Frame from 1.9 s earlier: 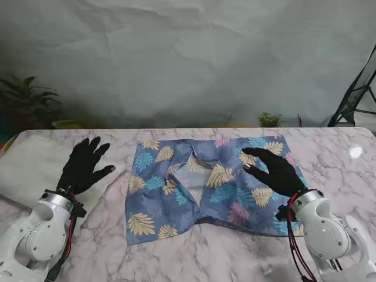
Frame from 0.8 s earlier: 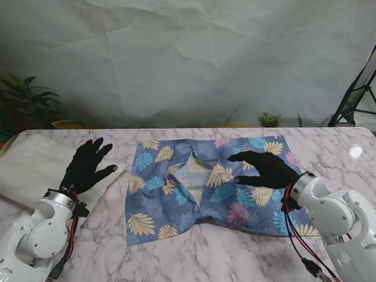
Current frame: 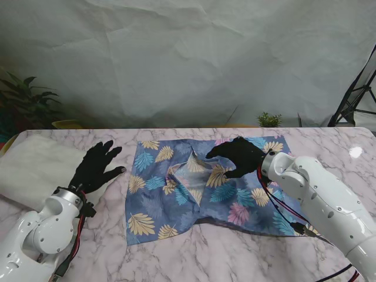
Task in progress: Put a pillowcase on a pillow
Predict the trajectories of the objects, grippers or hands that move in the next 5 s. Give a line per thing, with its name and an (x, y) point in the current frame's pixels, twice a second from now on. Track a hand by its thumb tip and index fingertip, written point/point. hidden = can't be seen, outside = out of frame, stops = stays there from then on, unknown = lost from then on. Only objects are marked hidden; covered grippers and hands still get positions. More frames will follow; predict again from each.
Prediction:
left hand: (125, 169)/(121, 148) (124, 169)/(120, 148) (124, 169)/(120, 148) (125, 169)/(121, 148) (125, 169)/(122, 148) (125, 169)/(121, 148) (125, 169)/(121, 148) (121, 168)/(117, 148) (94, 178)/(93, 152) (56, 202)/(64, 175) (63, 209)/(72, 180)
right hand: (224, 175)/(206, 157) (221, 180)/(205, 166) (222, 179)/(207, 167) (223, 179)/(210, 164) (222, 184)/(211, 176) (223, 179)/(215, 173) (223, 175)/(216, 169) (219, 170)/(213, 164) (219, 168)/(212, 163) (220, 170)/(214, 165) (220, 171)/(214, 166)

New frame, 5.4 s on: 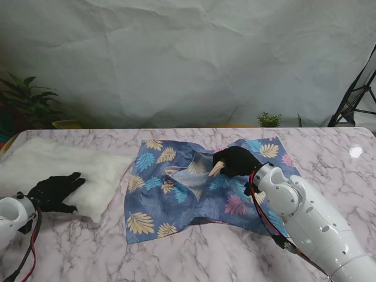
white pillow: (58, 177) (66, 178) (67, 178) (67, 178) (67, 178) (67, 176) (66, 175) (96, 169) (137, 172) (157, 177) (161, 178)
left hand: (76, 210)/(85, 180) (90, 206)/(99, 175) (62, 212)/(71, 175) (63, 209)/(68, 173) (72, 204)/(73, 172) (74, 194)/(75, 170) (75, 185)/(77, 168) (95, 173)/(98, 157) (123, 174)/(130, 158) (142, 180)/(151, 166) (150, 182)/(160, 169)

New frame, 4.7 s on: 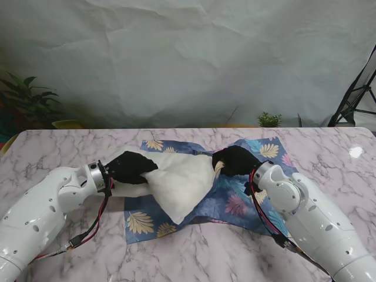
blue leaf-patterned pillowcase: (214, 186) (214, 186) (215, 186) (215, 186) (216, 187) (215, 188) (215, 190) (215, 192) (216, 194) (219, 200) (219, 201)
white pillow: (161, 178) (161, 177) (162, 175) (158, 171) (161, 171) (162, 170) (163, 171) (168, 176) (167, 179) (175, 177) (175, 178)
left hand: (147, 181)/(157, 168) (152, 183)/(162, 170) (157, 177)/(164, 162) (159, 172)/(163, 155) (169, 172)/(170, 155) (171, 170)/(170, 153) (173, 171)/(171, 154) (180, 177)/(179, 160) (179, 183)/(180, 167) stops
right hand: (220, 172)/(214, 167) (217, 176)/(210, 170) (215, 179)/(207, 174) (215, 180)/(207, 175) (212, 182)/(204, 177) (212, 186)/(202, 182) (208, 186)/(198, 181) (203, 179)/(194, 174) (199, 176)/(192, 169) (196, 170)/(189, 163) (203, 180)/(189, 162)

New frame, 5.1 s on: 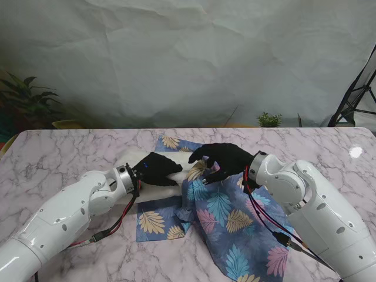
left hand: (177, 184)/(182, 169) (178, 186)/(182, 171) (178, 188)/(182, 173) (179, 189)/(184, 174) (179, 189)/(184, 174) (180, 189)/(185, 174) (184, 190)/(189, 175) (184, 190)/(189, 175) (173, 191)/(182, 155) (149, 197)/(161, 161) (149, 201)/(163, 167)
right hand: (204, 182)/(189, 162) (217, 172)/(209, 155) (220, 174)/(211, 166) (216, 172)/(202, 162) (214, 177)/(190, 155) (214, 170)/(205, 160) (199, 160)/(189, 155) (193, 166)/(182, 162) (202, 170)/(194, 162) (207, 171)/(199, 163) (206, 170)/(197, 164)

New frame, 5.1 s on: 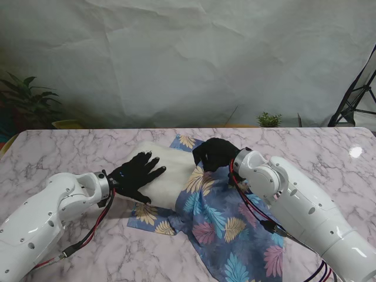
blue leaf-patterned pillowcase: (214, 200) (214, 200) (217, 199) (217, 200) (216, 201) (216, 200) (215, 199) (213, 196) (212, 192) (212, 194) (209, 194)
white pillow: (167, 180) (173, 181) (174, 182) (180, 183) (186, 184) (184, 185) (183, 185) (184, 185) (188, 186) (188, 186) (184, 185)
left hand: (150, 202)/(165, 169) (154, 193)/(170, 167) (162, 188)/(169, 175) (170, 190)/(176, 177) (177, 191)/(182, 178) (175, 192)/(180, 178) (173, 190)/(177, 176) (174, 191)/(178, 177) stops
right hand: (205, 170)/(196, 164) (200, 172)/(192, 165) (198, 170)/(190, 165) (191, 167)/(182, 163) (183, 168)/(174, 164) (198, 176)/(188, 166) (220, 180)/(209, 163) (219, 171)/(212, 160) (204, 158)/(199, 150) (201, 159)/(197, 147) (203, 165)/(203, 150)

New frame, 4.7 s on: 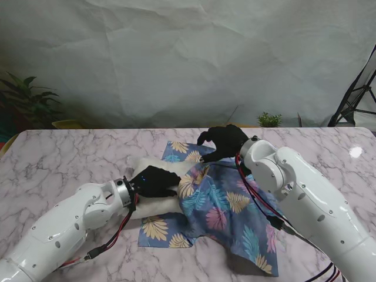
blue leaf-patterned pillowcase: (211, 197) (206, 192) (200, 187) (195, 182) (190, 176) (190, 175) (191, 175) (191, 181) stops
white pillow: (186, 186) (183, 185) (180, 185) (179, 188) (183, 195) (183, 197) (183, 197) (195, 200) (202, 203) (202, 203) (204, 197)
left hand: (177, 194)/(180, 179) (175, 192)/(177, 177) (173, 190)/(174, 175) (177, 191)/(177, 178) (191, 196)/(189, 185) (181, 177)/(182, 167) (177, 165)/(179, 158) (174, 171)/(173, 167) (170, 164)/(168, 162) (172, 175)/(173, 164) (170, 177)/(171, 167)
right hand: (201, 160)/(199, 143) (205, 169)/(206, 156) (209, 178)/(214, 168) (211, 175)/(218, 168) (210, 156)/(217, 150) (212, 162)/(219, 165) (212, 171)/(218, 183) (212, 160)/(220, 163) (216, 159)/(222, 146) (214, 220)/(203, 180) (211, 226)/(198, 189)

